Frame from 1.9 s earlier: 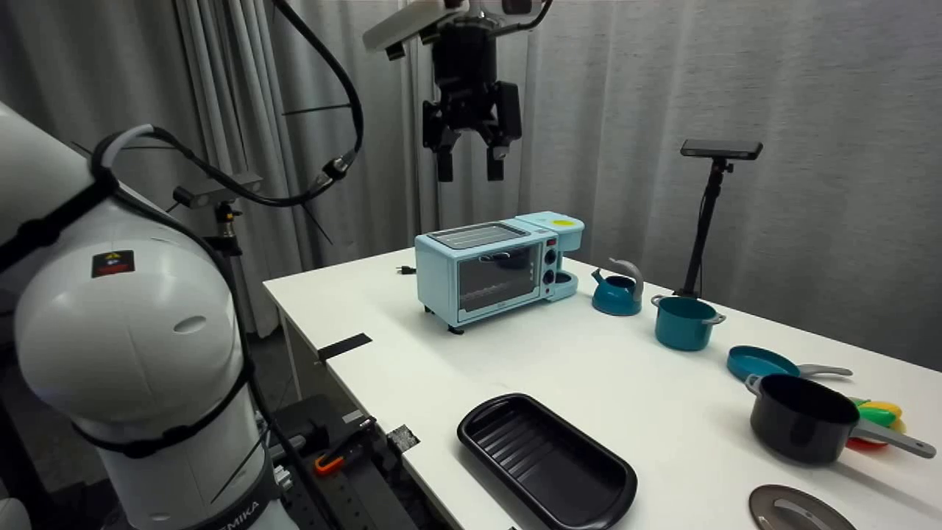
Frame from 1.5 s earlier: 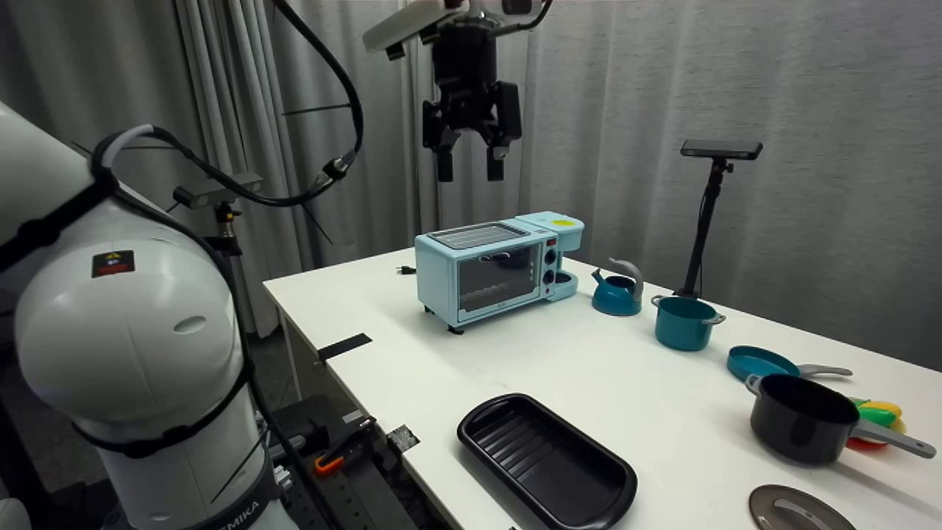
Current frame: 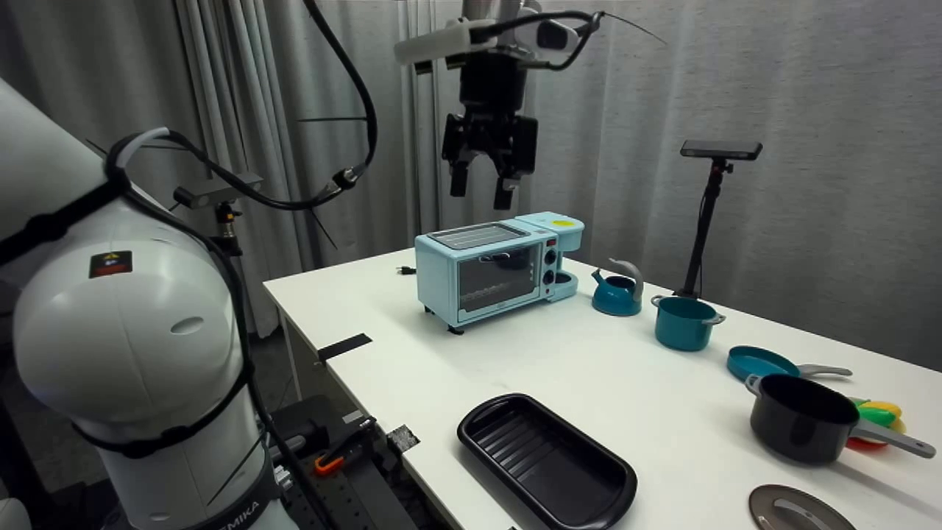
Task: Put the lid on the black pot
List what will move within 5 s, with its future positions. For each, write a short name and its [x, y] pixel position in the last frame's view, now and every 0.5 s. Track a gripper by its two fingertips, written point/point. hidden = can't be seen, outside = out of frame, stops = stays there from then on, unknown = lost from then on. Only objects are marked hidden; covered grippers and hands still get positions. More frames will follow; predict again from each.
gripper: [503, 208]/[462, 197] [523, 255]/[489, 230] [554, 286]/[532, 261] [592, 314]/[580, 293] [653, 371]/[642, 345] [647, 364]/[635, 340] [673, 349]/[663, 319] [729, 358]/[725, 326] [770, 414]/[777, 382] [779, 425]/[787, 393] [780, 429]/[789, 396]

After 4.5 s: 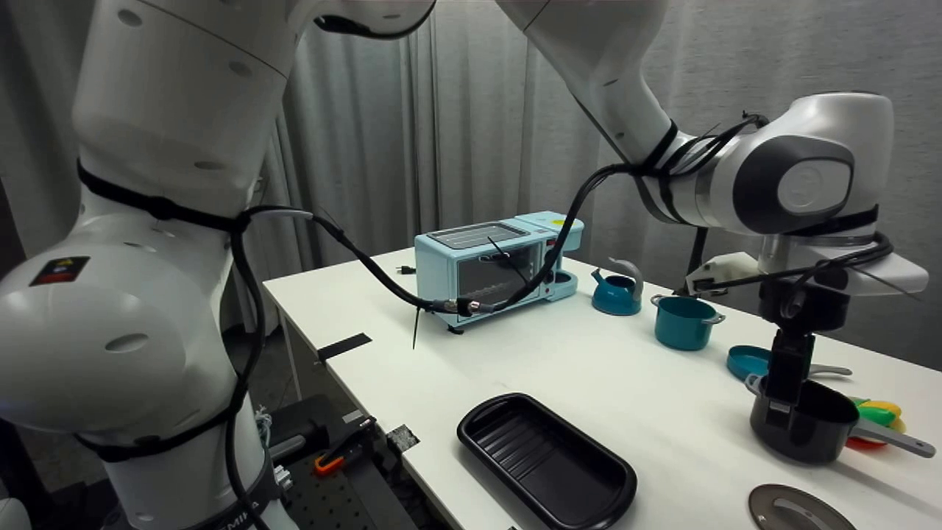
gripper: [779, 425]/[787, 392] [781, 430]/[789, 396] [790, 435]/[801, 402] [818, 447]/[832, 410] outside/[871, 497] outside/[881, 519] outside/[839, 516] outside/[801, 490] [798, 518]/[805, 476] [804, 524]/[811, 480] [804, 526]/[810, 482]

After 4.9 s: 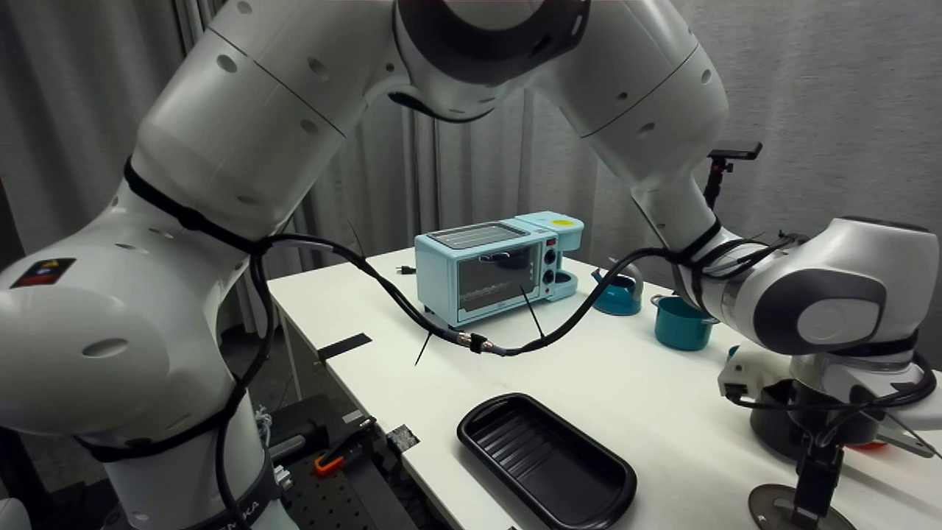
glass pot lid: [804, 520] [807, 519] [811, 519] [815, 517] [823, 520] [857, 493] [836, 433] [803, 393] [780, 377] [784, 376] [797, 383]
gripper: [804, 526]/[810, 482] [799, 529]/[806, 486] [799, 529]/[804, 497] [808, 516]/[809, 508] [817, 519]/[818, 511] [847, 489]/[846, 480] [838, 425]/[837, 418] [788, 382]/[787, 376] [768, 370]/[768, 364] [775, 369]/[775, 363] [788, 375]/[788, 369]

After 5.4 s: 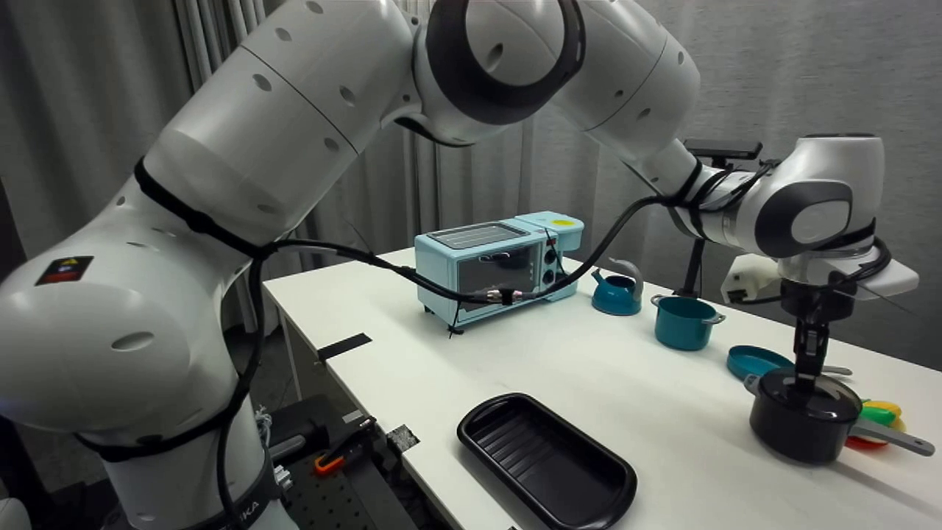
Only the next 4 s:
glass pot lid: [811, 395] [827, 397] stops
gripper: [804, 389]/[805, 383] [820, 396]/[821, 385] [820, 400]/[821, 379] [817, 403]/[820, 372] [824, 414]/[827, 382] [842, 405]/[843, 373] [887, 395]/[881, 360] [929, 387]/[915, 349] outside/[938, 338]

